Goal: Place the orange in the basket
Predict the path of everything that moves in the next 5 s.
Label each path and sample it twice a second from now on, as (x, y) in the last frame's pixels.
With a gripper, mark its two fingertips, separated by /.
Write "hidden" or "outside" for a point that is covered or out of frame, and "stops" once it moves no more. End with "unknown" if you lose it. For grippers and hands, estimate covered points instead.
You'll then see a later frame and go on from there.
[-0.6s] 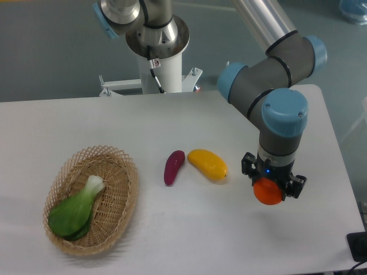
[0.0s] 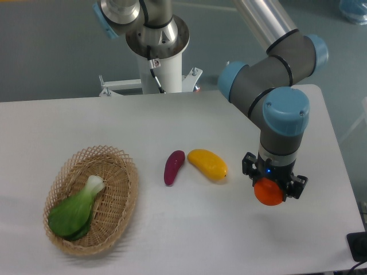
orange: (269, 191) (253, 199) (230, 207) (175, 217) (108, 220) (89, 223) (96, 212) (103, 203) stops
gripper: (279, 196)/(262, 187) (268, 201)/(252, 193) (242, 212)/(226, 204) (179, 223)/(164, 213) (118, 226)/(103, 213) (94, 226)/(78, 212) (94, 230)/(70, 208) (98, 227)/(72, 205) (177, 226)/(144, 210) (236, 215)/(202, 200) (281, 199)/(248, 182)

